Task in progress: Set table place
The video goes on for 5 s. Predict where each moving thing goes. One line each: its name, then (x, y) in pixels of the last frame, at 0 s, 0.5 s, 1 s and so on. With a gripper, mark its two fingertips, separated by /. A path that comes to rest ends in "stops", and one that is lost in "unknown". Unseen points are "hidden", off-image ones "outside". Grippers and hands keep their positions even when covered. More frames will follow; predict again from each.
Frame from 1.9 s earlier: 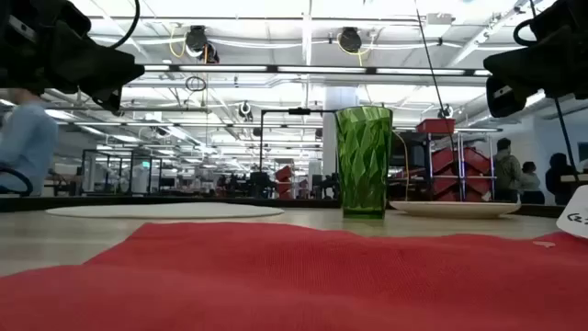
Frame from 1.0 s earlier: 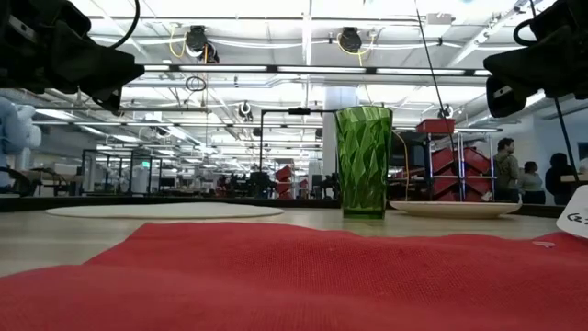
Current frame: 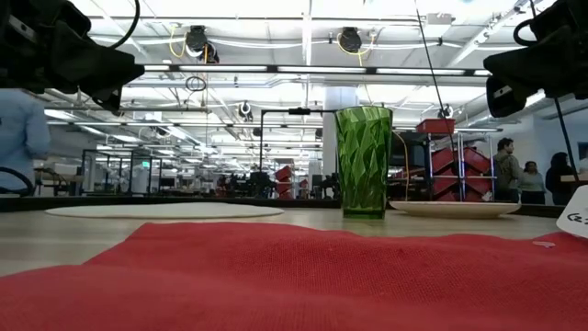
robot's left gripper: (141, 69)/(132, 61) (141, 69)/(132, 61) (141, 68)/(132, 61) (141, 69)/(132, 61) (139, 55)/(131, 44) outside outside outside outside outside outside
robot's right gripper: (484, 65)/(484, 65) (484, 65)/(484, 65) (484, 65)/(484, 65) (484, 65)/(484, 65) (485, 35)/(485, 35) outside outside outside outside outside (359, 6)/(358, 15)

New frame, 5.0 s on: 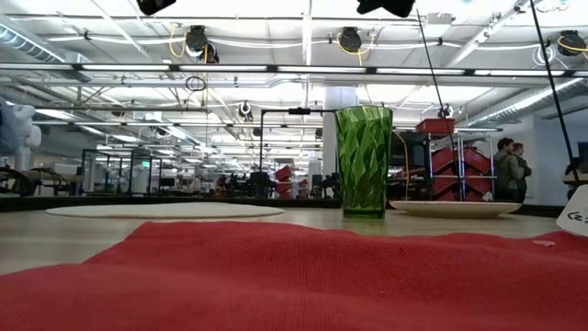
green textured glass: (364, 162) (364, 162) (364, 162) (363, 160) (369, 146) (410, 121) (450, 140) (463, 165) (463, 173) (461, 174) (458, 174)
robot's left gripper: outside (185, 23)/(183, 9) (188, 24)/(187, 10) (188, 25)/(187, 11) (180, 32)/(178, 19) (150, 32)/(145, 22) (160, 35)/(156, 26) (170, 38)/(168, 30) (173, 42)/(172, 35) stops
robot's right gripper: (359, 6)/(358, 15) (356, 37)/(352, 46) (376, 96)/(367, 101) (372, 143)/(367, 144) (366, 124)/(366, 124) (412, 109)/(412, 109) (440, 128)/(440, 128) (452, 156)/(452, 156) (449, 164)/(449, 164) (454, 160)/(463, 159) (453, 125)/(466, 125)

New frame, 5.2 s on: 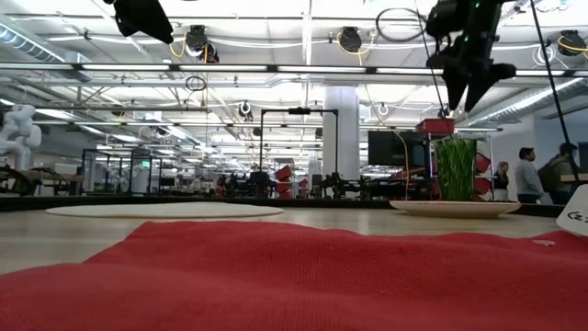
round white woven placemat: (164, 211) (164, 211) (164, 211) (164, 211) (164, 211) (164, 211) (164, 211) (165, 210) (165, 207) (178, 202) (245, 181)
robot's left gripper: (172, 42)/(171, 34) (162, 43)/(159, 36) (100, 115)/(90, 109) (112, 168)/(94, 169) (131, 199)/(117, 207) (140, 205)/(128, 214) (144, 208)/(131, 216) (146, 206)/(136, 215) (142, 208)/(136, 215) (164, 188)/(164, 188) (293, 138)/(293, 138)
robot's right gripper: (453, 109)/(466, 110) (425, 50)/(434, 57) outside outside outside outside outside outside outside outside outside

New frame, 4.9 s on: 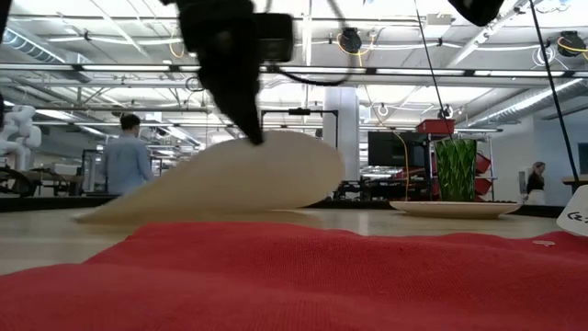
round white woven placemat: (230, 181) (308, 179) (306, 195) (304, 210) (303, 222) (303, 222) (305, 222) (323, 224) stops
robot's left gripper: (266, 143)/(266, 143) (375, 126)/(375, 126) (377, 127)/(379, 120) (295, 111)/(297, 101) (245, 194)/(245, 194) (241, 213)/(241, 213) (254, 223)/(254, 223) (276, 207)/(276, 207) (238, 115)/(238, 115) (183, 122)/(183, 122) (159, 101)/(159, 101)
robot's right gripper: outside outside outside outside outside outside outside outside outside (482, 79)/(482, 79) (459, 133)/(459, 133)

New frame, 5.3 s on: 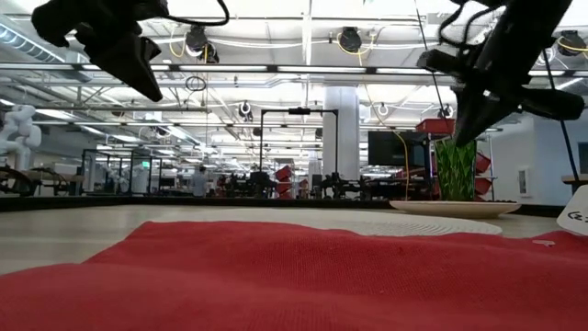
white plate with patterned rim: (455, 209) (455, 209) (455, 209) (455, 209) (455, 209) (455, 209) (455, 209) (454, 209) (446, 200) (414, 174) (363, 153)
robot's left gripper: (160, 99)/(160, 99) (167, 104)/(167, 104) (179, 125)/(179, 125) (187, 114)/(187, 114) (187, 114)/(187, 114) (187, 114)/(187, 114) (187, 114)/(187, 114) (187, 114)/(187, 114) (187, 114)/(187, 114) (187, 115)/(187, 115) (183, 118)/(183, 118)
robot's right gripper: (457, 148)/(457, 148) (491, 164)/(491, 164) (507, 188)/(504, 186) (498, 186)/(487, 181) (501, 202)/(490, 195) (488, 201)/(479, 194) (467, 205)/(461, 199) (468, 220)/(463, 211) (456, 200)/(456, 200) (420, 165)/(420, 165) (382, 125)/(382, 125)

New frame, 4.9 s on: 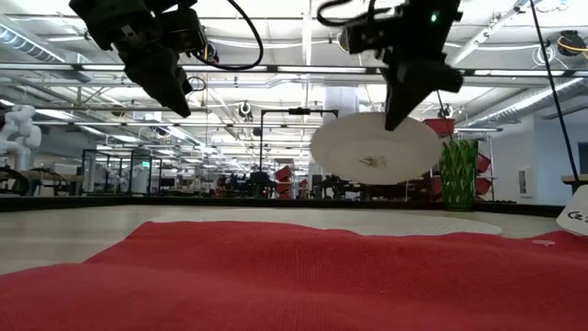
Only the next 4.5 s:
round white woven placemat: (326, 224) (326, 224) (321, 223) (321, 223) (321, 223) (321, 223) (321, 223) (321, 223) (314, 223) (300, 223)
white plate with patterned rim: (376, 148) (311, 172) (305, 191) (309, 211) (309, 211) (309, 211) (309, 211) (309, 211) (304, 211) (289, 209)
robot's left gripper: (187, 115)/(187, 115) (139, 134)/(139, 134) (137, 130)/(137, 130) (138, 129)/(138, 129) (175, 112)/(175, 112) (168, 116)/(168, 116) (170, 116)/(170, 115) (178, 110)/(178, 110) (177, 111)/(177, 111) (172, 114)/(172, 114)
robot's right gripper: (388, 128)/(388, 128) (346, 155)/(346, 155) (343, 183)/(338, 177) (389, 119)/(370, 106) (386, 75)/(399, 77) (452, 110)/(464, 112) (393, 171)/(400, 176) (376, 183)/(398, 198) (358, 199)/(375, 212) (357, 211)/(358, 213)

